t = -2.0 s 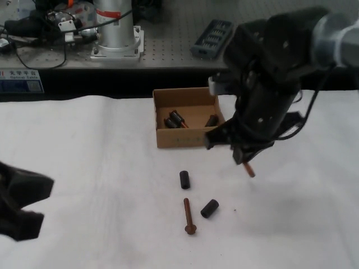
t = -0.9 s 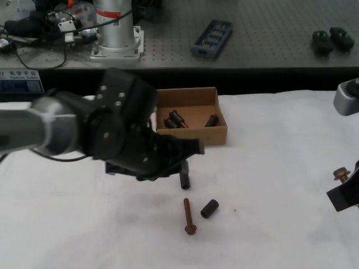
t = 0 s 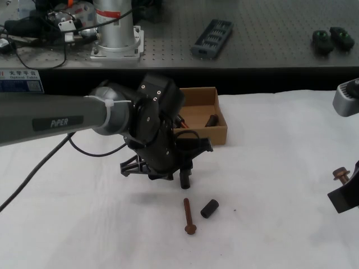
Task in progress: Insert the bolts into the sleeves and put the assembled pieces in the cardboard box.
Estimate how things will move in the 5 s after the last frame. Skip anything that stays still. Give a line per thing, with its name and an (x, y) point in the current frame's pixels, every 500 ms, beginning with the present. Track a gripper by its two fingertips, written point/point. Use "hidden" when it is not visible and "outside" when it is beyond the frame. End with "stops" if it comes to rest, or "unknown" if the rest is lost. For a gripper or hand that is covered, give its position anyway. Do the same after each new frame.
copper-colored bolt: (349, 189) (348, 188) (348, 188) (348, 188) (324, 177) (248, 142) (172, 98) (146, 111) (145, 103) (139, 94) (134, 87)
black sleeve: (185, 180) (185, 180) (185, 180) (187, 194) (174, 189) (164, 189) (129, 173) (137, 178) (139, 162) (139, 155) (138, 150)
copper-colored bolt: (189, 217) (189, 217) (189, 217) (188, 223) (185, 226) stops
robot's left gripper: (177, 169)/(191, 165) (182, 174)/(196, 171) (182, 178)/(196, 175) (192, 186)/(200, 183) (183, 178)/(191, 180) (165, 186)/(174, 190) (121, 174)/(128, 179) (130, 175)/(136, 181) (133, 158)/(138, 164) (131, 156)/(137, 160) (130, 147)/(136, 151)
robot's right gripper: (352, 194)/(356, 192) (352, 193)/(355, 191) (352, 192)/(355, 191) (352, 192)/(355, 191) (342, 179)/(345, 177) (269, 147)/(272, 146) (174, 85)/(176, 87) (142, 99)/(144, 101) (137, 83)/(139, 85) (129, 80)/(131, 82) (129, 76)/(131, 78)

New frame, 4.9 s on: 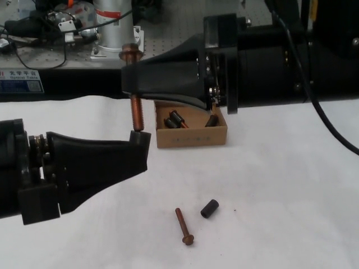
copper-colored bolt: (134, 87) (135, 85) (135, 81) (133, 84) (133, 90) (137, 108) (140, 127) (142, 140) (163, 118) (190, 87) (195, 97)
black sleeve: (138, 150) (139, 149) (136, 132) (132, 126) (131, 123) (135, 129) (140, 133) (144, 132) (166, 110) (191, 82) (196, 93)
robot's left gripper: (130, 148)/(136, 152) (130, 147)/(135, 150) (125, 128)/(131, 131) (121, 123)/(127, 125) (118, 117)/(125, 119) (122, 119)/(128, 121) (118, 115)/(125, 117) (116, 111)/(124, 115) (169, 123)/(177, 125) (189, 81)/(196, 81) (184, 89)/(189, 90)
robot's right gripper: (129, 76)/(131, 79) (129, 75)/(131, 77) (129, 71)/(132, 73) (130, 70)/(133, 71) (128, 86)/(130, 87) (129, 91)/(135, 95) (136, 131)/(150, 134) (203, 140)/(214, 141) (290, 120)/(291, 120) (293, 136)/(294, 135) (298, 151)/(299, 151)

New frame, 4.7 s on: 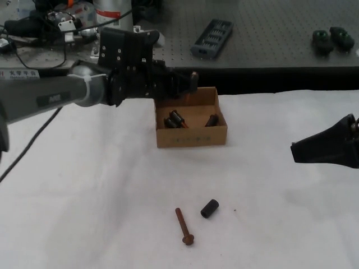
copper-colored bolt: (191, 87) (198, 103) (205, 118) stops
black sleeve: (192, 83) (199, 100) (206, 117) stops
robot's left gripper: (191, 76)/(197, 76) (178, 97)/(183, 97) (181, 101)/(193, 101) (198, 90)/(199, 90) (152, 92)/(153, 93) (102, 145)/(102, 145) (3, 156)/(4, 157) outside outside outside outside
robot's right gripper: (297, 152)/(298, 151) (298, 151)/(299, 151) (298, 151)/(299, 151) (299, 150)/(300, 149) (305, 150)/(306, 150) (309, 167)/(317, 174) (257, 160)/(272, 172) (208, 199)/(220, 213) (202, 201)/(213, 215) (196, 200)/(206, 215) (199, 203)/(209, 217)

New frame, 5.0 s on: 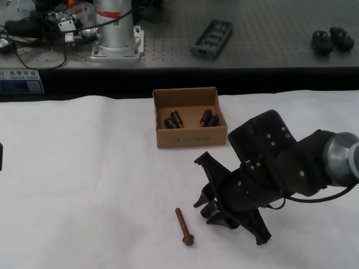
black sleeve: (209, 208) (207, 207) (205, 206) (204, 205) (203, 205) (202, 207) (201, 209) (201, 211) (203, 184) (251, 155) (303, 143)
robot's left gripper: outside outside outside outside outside outside outside outside outside (60, 162)/(60, 162) (112, 178)/(132, 173)
robot's right gripper: (199, 203)/(209, 217) (211, 201)/(220, 215) (210, 200)/(220, 214) (199, 194)/(208, 208) (200, 204)/(210, 218) (201, 206)/(210, 217) (194, 209)/(203, 219) (196, 214)/(201, 218) (197, 196)/(202, 200) (239, 166)/(246, 167) (302, 137)/(310, 138)

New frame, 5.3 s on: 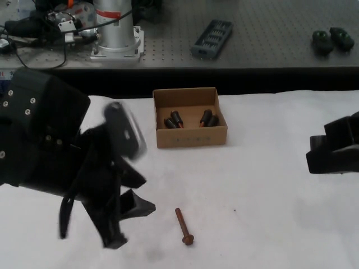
copper-colored bolt: (184, 228) (184, 228) (184, 228) (184, 228) (184, 228) (186, 228) (194, 231) (202, 235) stops
black sleeve: (320, 152) (320, 154) (320, 156) (320, 157) (322, 156) (324, 156) (325, 163) (326, 169) (328, 168) (330, 165) (332, 163)
robot's left gripper: (137, 184)/(152, 196) (171, 164)/(165, 188) (181, 190)/(172, 212) (185, 201)/(174, 220) (188, 207)/(178, 226) (194, 213)/(184, 232) (196, 220)/(189, 233) (210, 236)/(208, 239) (213, 236)/(212, 238) (215, 230)/(208, 244) (211, 236)/(207, 244)
robot's right gripper: (319, 153)/(326, 153) (322, 161)/(329, 160) (322, 161)/(329, 160) (322, 162)/(329, 160) (324, 161)/(330, 159) (326, 160)/(333, 158) (325, 177)/(332, 175) (325, 177)/(332, 175) (337, 171)/(344, 169) (335, 167)/(342, 165) (335, 167)/(342, 165)

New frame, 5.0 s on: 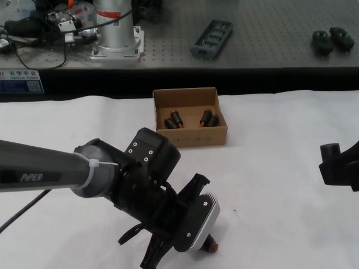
copper-colored bolt: (203, 237) (184, 206) (164, 176) (122, 91) (102, 30) (117, 27) (132, 36) (136, 40) (134, 42) stops
black sleeve: (332, 163) (327, 164) (321, 166) (245, 141) (165, 120) (127, 108) (119, 96) (120, 102) (123, 111) (126, 113) (130, 109)
robot's left gripper: (211, 236)/(207, 244) (207, 234)/(204, 239) (187, 195)/(187, 201) (135, 106)/(141, 108) (91, 5)/(95, 2) (111, 4)/(113, 1) (133, 14)/(134, 10) (136, 21)/(138, 19) (133, 24)/(135, 22) stops
robot's right gripper: (335, 167)/(342, 165) (335, 166)/(341, 163) (330, 169)/(337, 167) (254, 147)/(259, 147) (177, 116)/(180, 118) (126, 117)/(129, 119) (120, 98)/(123, 100) (120, 103)/(123, 105) (120, 103)/(123, 106) (127, 116)/(130, 118) (127, 111)/(130, 113)

